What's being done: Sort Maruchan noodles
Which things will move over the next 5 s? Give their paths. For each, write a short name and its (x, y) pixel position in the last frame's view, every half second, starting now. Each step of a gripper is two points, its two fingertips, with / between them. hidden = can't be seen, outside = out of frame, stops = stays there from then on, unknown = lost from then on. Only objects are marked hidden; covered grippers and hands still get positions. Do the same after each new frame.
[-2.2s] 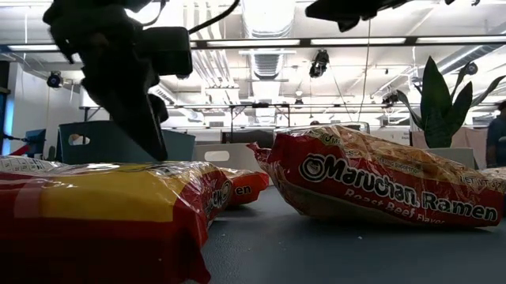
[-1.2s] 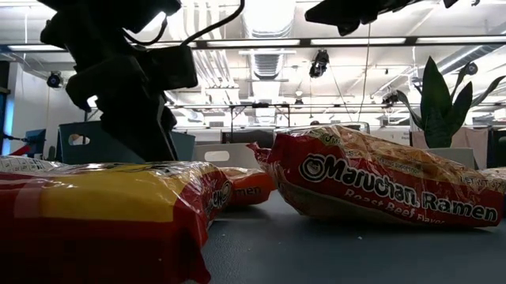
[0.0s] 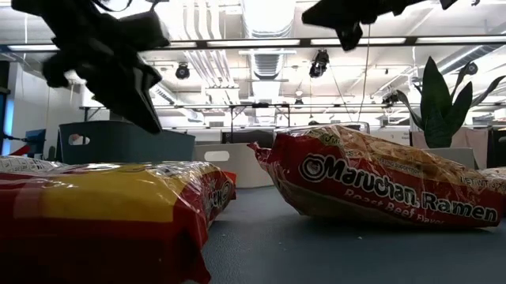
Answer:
orange chicken ramen packet: (187, 185) (187, 185) (187, 185) (187, 185) (187, 185) (186, 184) (182, 179) (177, 175) (170, 166) (163, 155) (169, 152)
robot's left gripper: (157, 130)/(157, 130) (150, 91)/(150, 91) (151, 49)/(151, 49) (144, 84)/(144, 84) (132, 140)/(132, 140) (112, 181)/(112, 181) (101, 210)/(101, 210) (104, 209)/(104, 209) (105, 210)/(105, 210) (107, 209)/(107, 209) (101, 182)/(101, 182)
robot's right gripper: (302, 20)/(302, 20) (291, 28)/(291, 29) (317, 62)/(317, 63) (311, 93)/(312, 94) (272, 106)/(284, 118) (235, 132)/(264, 155) (212, 145)/(242, 168) (189, 166)/(218, 186) (157, 131)/(181, 159) (162, 139)/(178, 157) (174, 132)/(184, 144)

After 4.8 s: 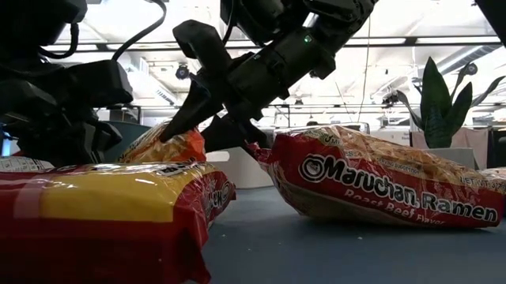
orange chicken ramen packet: (161, 155) (179, 146) (195, 137) (195, 137) (195, 138) (190, 84) (146, 74) (138, 113) (136, 135) hidden hidden
robot's left gripper: (107, 200)/(107, 200) (132, 89)/(132, 88) (162, 73)/(155, 67) (188, 122)/(180, 122) (188, 130)/(185, 131) (180, 74)/(180, 73) (143, 68)/(145, 68) (132, 116)/(135, 116) (135, 134)/(138, 133) (145, 134)/(151, 135) (138, 133)/(146, 137)
robot's right gripper: (165, 140)/(176, 152) (196, 123)/(203, 129) (206, 130)/(212, 132) (206, 131)/(212, 133) (205, 131)/(214, 134) (234, 64)/(245, 74) (254, 14)/(262, 25) (273, 27)/(277, 32) (277, 30)/(278, 37) (276, 25)/(278, 36) (279, 19)/(280, 37)

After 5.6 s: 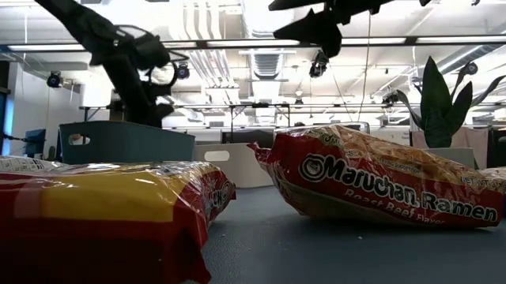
robot's left gripper: (152, 139)/(159, 142) (150, 147)/(157, 149) (145, 150)/(153, 152) (146, 138)/(154, 139) (165, 93)/(171, 90) (184, 69)/(186, 64) (192, 80)/(195, 76) (196, 80)/(198, 77) (198, 71)/(201, 67) (197, 78)/(199, 72) (193, 112)/(191, 107)
robot's right gripper: (268, 11)/(273, 34) (261, 3)/(266, 28) (263, 7)/(267, 31) (264, 0)/(268, 26) outside/(265, 14) outside/(276, 30) (321, 66)/(335, 88) (400, 160)/(420, 166) (361, 179)/(369, 181) (280, 106)/(283, 109) (308, 126)/(311, 129)

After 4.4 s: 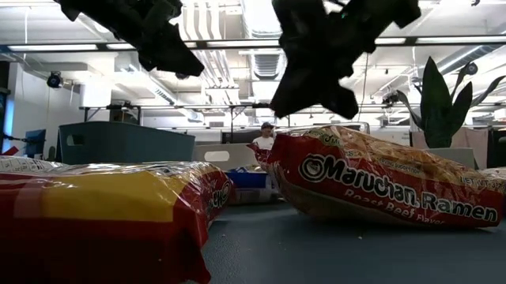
robot's left gripper: (198, 75)/(201, 70) (193, 103)/(192, 97) (196, 140)/(193, 138) (197, 92)/(193, 85) (201, 112)/(196, 104) (203, 142)/(197, 136) (195, 158)/(195, 158) (189, 180)/(189, 180) (185, 187)/(185, 187) (184, 160)/(183, 160) (179, 163)/(172, 167)
robot's right gripper: (273, 112)/(275, 116) (303, 120)/(306, 124) (310, 122)/(315, 128) (306, 16)/(315, 47) (288, 66)/(307, 100) (272, 92)/(291, 122) (255, 109)/(275, 134) (252, 128)/(273, 149) (252, 134)/(273, 155) (262, 142)/(278, 160) (268, 152)/(281, 168)

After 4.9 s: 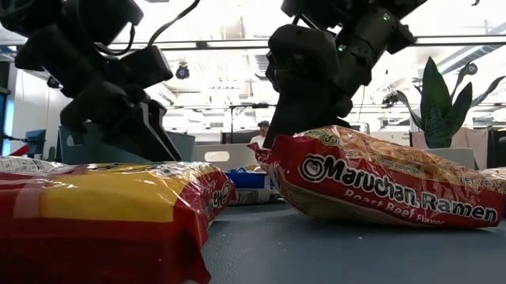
blue and yellow ramen packet: (241, 185) (241, 185) (243, 185) (242, 185) (237, 164) (229, 129) (222, 94) (220, 82) (222, 87) (229, 104) (240, 131)
robot's left gripper: (177, 159)/(172, 162) (184, 170)/(176, 178) (189, 181)/(181, 189) (190, 189)/(186, 193) (190, 178)/(190, 178) (190, 129)/(190, 129) (193, 71)/(193, 71) (196, 49)/(196, 49) (208, 42)/(208, 42) (228, 85)/(228, 85) (242, 115)/(242, 115)
robot's right gripper: (268, 151)/(281, 168) (270, 157)/(283, 172) (272, 160)/(285, 175) (272, 160)/(284, 176) (271, 149)/(282, 165) (272, 69)/(279, 86) (281, 54)/(286, 68) (291, 61)/(295, 76) (285, 41)/(288, 55) (285, 29)/(287, 42) (288, 41)/(290, 55)

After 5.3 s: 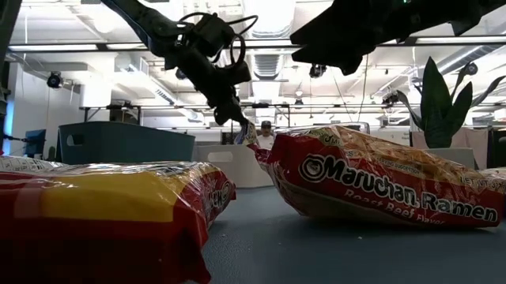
blue and yellow ramen packet: (247, 147) (241, 150) (234, 151) (229, 150) (226, 158) stops
robot's left gripper: (242, 120)/(242, 120) (233, 126)/(233, 126) (224, 126)/(224, 126) (217, 126)/(217, 126) (210, 122)/(210, 125) (211, 129)/(210, 132) (217, 135)/(217, 135) (217, 126)/(217, 126) (222, 139)/(222, 139) (225, 127)/(225, 127) (218, 117)/(222, 117)
robot's right gripper: (290, 42)/(291, 57) (290, 43)/(292, 58) (291, 44)/(292, 59) (291, 46)/(293, 60) (291, 46)/(293, 61) (292, 47)/(293, 62) (292, 48)/(293, 62) (293, 51)/(294, 65) (294, 53)/(295, 66) stops

